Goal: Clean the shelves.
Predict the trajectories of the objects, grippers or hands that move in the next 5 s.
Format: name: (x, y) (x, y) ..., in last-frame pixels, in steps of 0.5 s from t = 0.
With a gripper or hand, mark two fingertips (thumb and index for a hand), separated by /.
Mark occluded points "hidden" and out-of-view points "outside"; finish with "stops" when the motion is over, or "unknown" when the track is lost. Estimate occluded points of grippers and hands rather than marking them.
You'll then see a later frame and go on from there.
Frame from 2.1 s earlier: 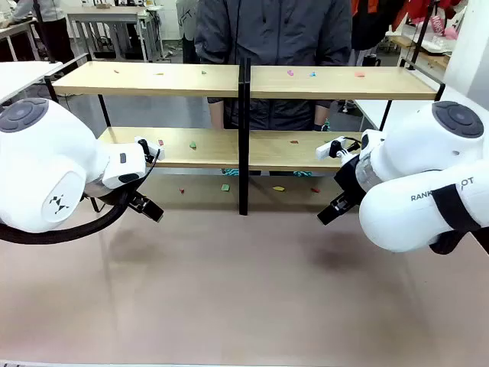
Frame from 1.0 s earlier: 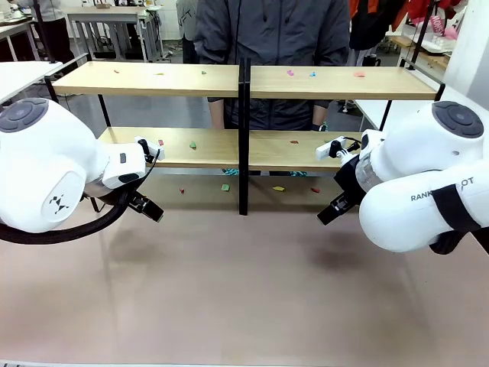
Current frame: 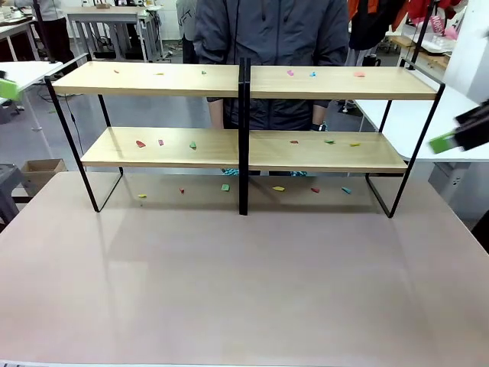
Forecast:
turquoise duster: (306, 159) (305, 158) (288, 125) (283, 57) (296, 18) (310, 11) (317, 8) (320, 5) (326, 10) (331, 20) (331, 26)
hand on the right: (308, 149)/(307, 161) (307, 148)/(306, 160) (294, 110)/(289, 122) (290, 42)/(280, 52) (295, 3)/(282, 10) (304, 0)/(295, 1) (309, 0)/(302, 3) (310, 1)/(303, 9) (312, 8)/(304, 18) (320, 12)/(305, 26) (330, 9)/(305, 29)
robot's left gripper: (9, 92)/outside outside outside (1, 101)/outside (45, 115)/(24, 99) (39, 85)/(15, 70) (29, 69)/(9, 55) (41, 76)/(22, 61) (45, 76)/(27, 61) stops
robot's right gripper: (455, 125)/(430, 145) outside/(469, 133) (481, 108)/(457, 126) (479, 114)/(456, 131) (475, 120)/(454, 137) (472, 123)/(452, 141) (467, 129)/(448, 148) (469, 125)/(450, 144) outside/(486, 107) outside outside

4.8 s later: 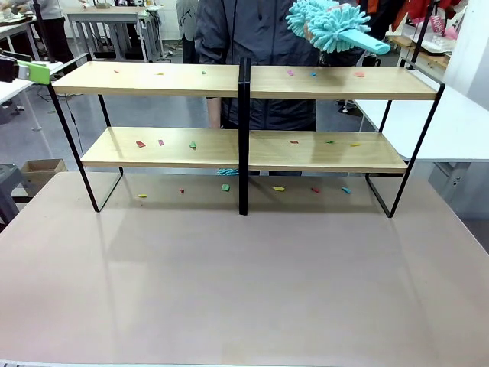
turquoise duster: (332, 24) (329, 28) (329, 28) (329, 26) (331, 27) (332, 28) (332, 29) (332, 28) (336, 24) (340, 18) (343, 15)
hand on the right: (330, 8)/(306, 29) (331, 11)/(304, 30) (331, 10)/(304, 29) (330, 8)/(304, 27) (331, 9)/(305, 28) (332, 9)/(307, 28) (333, 5)/(310, 24) (334, 2)/(312, 20) (336, 1)/(314, 17) (340, 0)/(316, 11) (343, 0)/(318, 9)
robot's right gripper: outside outside outside outside outside outside (482, 62)/(475, 48) (433, 57)/(426, 26) (382, 41)/outside (376, 42)/outside (358, 41)/(354, 18)

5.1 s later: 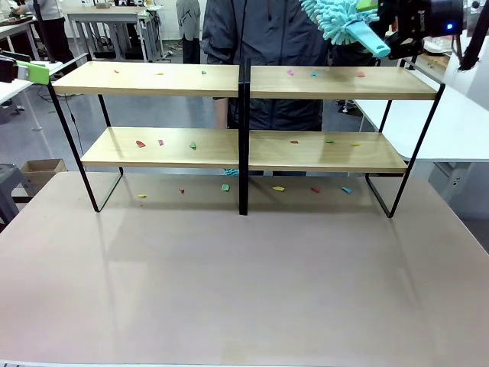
turquoise duster: (343, 15) (344, 13) (342, 13) (384, 11) (466, 64) (479, 59) (479, 59) (477, 59) (464, 96) (437, 187) (340, 267)
turquoise duster: (231, 164) (231, 164) (235, 164) (244, 164) (235, 171) hidden hidden hidden (304, 124) (272, 117) (270, 86)
hand on the left: (229, 151)/(225, 158) (229, 151)/(225, 158) (232, 151)/(228, 158) (241, 151)/(237, 158) (231, 167)/(227, 174) (231, 169)/(227, 176) (249, 156)/(243, 163) (272, 139)/(264, 146) (278, 122)/(271, 129) (262, 102)/(259, 111) (250, 51)/(246, 59)
hand on the right: (343, 0)/(319, 9) (343, 0)/(319, 9) (321, 6)/(305, 15) (316, 136)/(312, 147) (322, 167)/(325, 176) (319, 169)/(323, 177) (314, 156)/(316, 164) (307, 140)/(308, 148) (304, 131)/(304, 140) (307, 135)/(307, 145) (318, 148)/(318, 158)
robot's right gripper: (353, 38)/(352, 26) (352, 32)/(352, 31) (353, 37)/(352, 31) (429, 29)/(429, 22) outside outside outside outside outside outside (437, 290)/(438, 293)

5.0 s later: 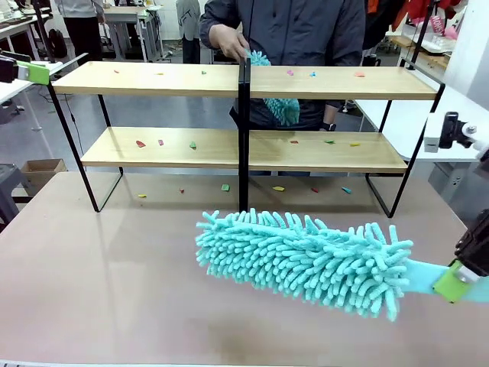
turquoise duster: (340, 267) (305, 237) (258, 251) (288, 344) (251, 302) (207, 202) (194, 163) (197, 147) (209, 139) (215, 140) (200, 139)
turquoise duster: (270, 86) (261, 105) (263, 113) (270, 116) (290, 118) (327, 125) (351, 130) (386, 139) hidden hidden hidden
green paper scrap: (193, 145) (193, 145) (193, 145) (193, 145) (193, 145) (193, 145) hidden hidden (193, 145) (193, 145) (182, 145)
red paper scrap: (294, 142) (294, 142) (294, 142) (294, 142) hidden hidden hidden hidden (404, 209) stops
green paper scrap: (329, 141) (329, 141) hidden (329, 141) (329, 141) hidden hidden hidden (399, 183) stops
yellow paper scrap: (355, 144) (355, 144) hidden (355, 144) hidden (355, 144) hidden hidden (375, 177) stops
hand on the left: (250, 51)/(246, 59) (254, 63)/(249, 73) (255, 70)/(251, 79) (260, 70)/(256, 79) (272, 71)/(269, 82) outside outside outside outside outside outside
hand on the right: (318, 148)/(318, 158) (314, 146)/(314, 156) (317, 145)/(317, 156) (321, 145)/(321, 156) outside outside outside outside outside outside (314, 166)/(316, 174)
robot's right gripper: (437, 290)/(438, 293) (386, 259)/(385, 261) (257, 227)/(252, 229) (355, 326)/(356, 332) (357, 308)/(359, 313) (254, 204)/(250, 205) (245, 195)/(241, 196) (229, 171)/(224, 171) (232, 162)/(227, 161) (233, 166)/(228, 166) (216, 163)/(211, 163)

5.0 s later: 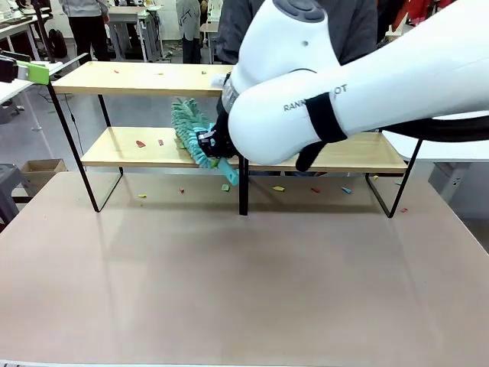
turquoise duster: (200, 139) (167, 146) (115, 166) (162, 164) (248, 151) (455, 40) (468, 17) (466, 17) (464, 17) (463, 20) (440, 83)
turquoise duster: hidden hidden hidden hidden hidden (221, 109) (222, 135) (220, 156) (191, 166) (163, 168) (127, 169)
red paper scrap: (141, 144) (137, 144) (102, 227) stops
pink paper scrap: (160, 142) hidden (94, 230) stops
green paper scrap: (182, 145) (146, 154) (102, 248) stops
hand on the left: outside outside outside (235, 136)/(229, 144) (231, 112)/(225, 119) (216, 69)/(210, 77) (218, 103)/(209, 110) (216, 120)/(209, 125) (198, 125)/(190, 128) (182, 124)/(172, 128) (161, 124)/(150, 127)
hand on the right: (314, 166)/(316, 174) (319, 166)/(321, 175) (319, 166)/(321, 175) (321, 163)/(323, 172) (329, 151)/(329, 162) (328, 147)/(327, 158) (311, 139)/(310, 151) stops
robot's right gripper: (216, 163)/(211, 163) (188, 166)/(183, 166) (173, 175)/(169, 176) (227, 179)/(225, 179) (327, 175)/(327, 173) outside outside outside outside outside outside

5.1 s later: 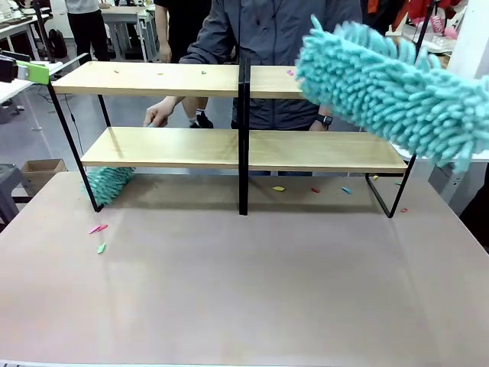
turquoise duster: (432, 103) (399, 113) (369, 164) (355, 197) (342, 202) (329, 207) (311, 206) (302, 207) (317, 202) (354, 199) (368, 202)
turquoise duster: (118, 169) (135, 161) (195, 159) hidden hidden hidden hidden (221, 84) (225, 10) (206, 35) (202, 47)
hand on the left: (156, 125)/(145, 127) (174, 125)/(164, 126) (206, 132)/(199, 135) (220, 143)/(214, 149) (218, 154)/(213, 161) (217, 166)/(211, 172) (213, 143)/(210, 152) (197, 53)/(191, 59) (203, 9)/(198, 14) (208, 11)/(194, 16) (208, 18)/(190, 22)
hand on the right: (308, 138)/(307, 149) outside (309, 143)/(308, 154) (308, 148)/(308, 159) (308, 156)/(309, 166) (307, 164)/(310, 173) (308, 159)/(311, 170) (307, 152)/(308, 163) (317, 150)/(317, 161) stops
robot's right gripper: outside (458, 157)/(455, 157) (428, 194)/(426, 194) (395, 209)/(391, 209) (385, 217)/(381, 217) (358, 230)/(354, 229) (331, 230)/(327, 230) (323, 229)/(319, 228) (329, 227)/(325, 225) (380, 222)/(375, 220) (348, 219)/(342, 218)

